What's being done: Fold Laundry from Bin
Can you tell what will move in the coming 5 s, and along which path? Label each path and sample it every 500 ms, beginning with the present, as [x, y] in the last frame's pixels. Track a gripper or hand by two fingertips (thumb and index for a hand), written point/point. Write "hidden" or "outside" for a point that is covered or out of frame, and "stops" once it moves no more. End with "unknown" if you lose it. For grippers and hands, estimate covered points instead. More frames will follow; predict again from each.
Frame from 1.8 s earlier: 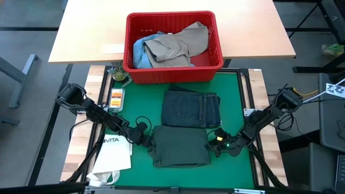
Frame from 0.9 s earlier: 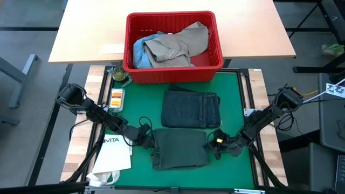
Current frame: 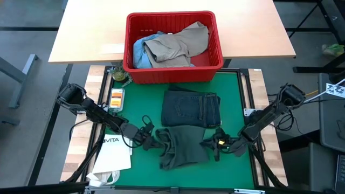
folded dark green pants: [183, 147] [187, 135] [189, 121] [190, 115] [190, 108] stops
left gripper: [165, 145]/[164, 147] [173, 134]/[172, 136] [176, 120]/[175, 122] [173, 113]/[173, 115] [171, 105]/[170, 108] [169, 103]/[169, 105] [169, 103]/[167, 107] [168, 104]/[165, 109] [167, 106]/[164, 111] stops
right gripper: [199, 142]/[200, 144] [202, 134]/[203, 136] [201, 120]/[202, 122] [203, 112]/[203, 114] [204, 104]/[205, 107] [209, 102]/[210, 104] [213, 103]/[214, 107] [217, 104]/[217, 110] [221, 106]/[222, 113] [221, 106]/[222, 112] [218, 103]/[219, 110]

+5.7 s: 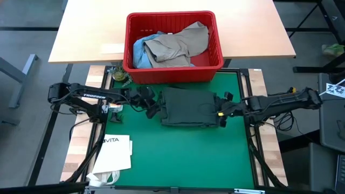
left gripper: [163, 104]/[162, 107] [163, 104]/[162, 107] [163, 104]/[162, 107] [164, 104]/[163, 107] [165, 104]/[164, 107] [167, 105]/[165, 109] [168, 107]/[166, 112] [170, 108]/[168, 113] [172, 109]/[171, 114] stops
right gripper: [213, 99]/[214, 106] [211, 97]/[212, 105] [209, 100]/[210, 106] [211, 99]/[212, 105] [213, 97]/[214, 103] [215, 96]/[216, 102] [214, 97]/[215, 103] [214, 99]/[215, 105] [213, 100]/[214, 107] [212, 103]/[213, 109] [210, 107]/[211, 113]

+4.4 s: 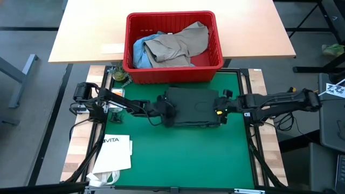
left gripper: [174, 110]/[172, 115] [174, 110]/[172, 115] [176, 111]/[175, 118] [176, 116]/[175, 122] [176, 119]/[175, 124] [179, 111]/[180, 117] [179, 95]/[181, 101] [174, 96]/[175, 105] [174, 97]/[173, 105] [177, 89]/[178, 95] [173, 75]/[174, 82]
right gripper: [212, 102]/[213, 108] [211, 106]/[212, 112] [211, 107]/[212, 113] [210, 113]/[211, 119] [208, 117]/[210, 123] [207, 111]/[208, 118] [207, 97]/[207, 105] [205, 95]/[206, 102] [204, 97]/[205, 104] [203, 94]/[204, 101] [202, 94]/[204, 101]

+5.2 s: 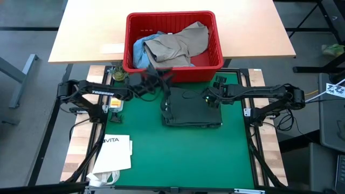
left gripper: [171, 70]/[172, 77] [159, 46]/[163, 57] [151, 45]/[156, 58] [150, 49]/[155, 59] [150, 52]/[154, 60] [151, 55]/[153, 59] [151, 56]/[153, 58] [159, 42]/[160, 44] [166, 29]/[167, 31] [174, 19]/[175, 21] [183, 14]/[184, 16]
right gripper: [202, 94]/[203, 101] [201, 93]/[202, 100] [199, 92]/[201, 99] [199, 92]/[201, 99] [199, 92]/[201, 99] [199, 92]/[201, 99] [199, 92]/[201, 99] [199, 92]/[200, 99] [199, 92]/[200, 99] [201, 87]/[202, 94] [209, 72]/[207, 82]
hand on the left: outside outside outside outside [125, 153]/[116, 148] [129, 155]/[121, 149] [130, 154]/[123, 148] [136, 159]/[129, 151] [142, 164]/[135, 154] [149, 173]/[141, 164] [154, 188]/[147, 182]

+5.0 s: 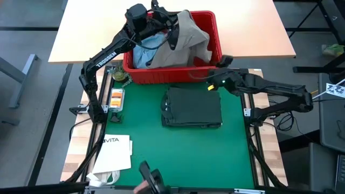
light grey shorts: [183, 43] [186, 47] [187, 47] [187, 47] [187, 47] [187, 47] [186, 48] [185, 48] [184, 49] [186, 59] [189, 77]
left gripper: [183, 13]/[183, 15] [190, 24]/[190, 26] [190, 25]/[191, 27] [190, 26]/[191, 28] [190, 26]/[191, 29] [190, 26]/[191, 29] [189, 26]/[189, 28] [185, 24]/[185, 26] [180, 21]/[180, 24] [176, 34]/[176, 37] [170, 59]/[170, 62]
right gripper: [208, 74]/[207, 83] [218, 52]/[212, 65] [215, 62]/[210, 72] [211, 67]/[207, 77] [209, 65]/[206, 74] [209, 62]/[205, 68] [210, 60]/[207, 64] [213, 57]/[211, 61] [217, 55]/[215, 58] [224, 58]/[224, 61] [236, 67]/[235, 70]

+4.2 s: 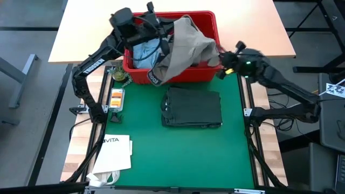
light grey shorts: [184, 50] [187, 68] [190, 86] [191, 106] [184, 133] [185, 152] [183, 129] [183, 120] [184, 119] stops
left gripper: [178, 20]/[178, 23] [173, 46]/[173, 48] [168, 71]/[168, 73] [164, 99]/[163, 102] [159, 138]/[158, 141] [146, 148]/[145, 151] [149, 122]/[148, 125] [152, 110]/[152, 113] [152, 105]/[152, 108] [152, 99]/[152, 102] [153, 97]/[154, 103]
right gripper: [218, 53]/[217, 56] [230, 62]/[229, 65] [241, 71]/[241, 74] [245, 85]/[245, 88] [227, 118]/[229, 121] [234, 136]/[236, 139] [217, 106]/[218, 109] [205, 93]/[205, 96] [198, 93]/[199, 96] [193, 91]/[194, 94] [192, 88]/[193, 94]

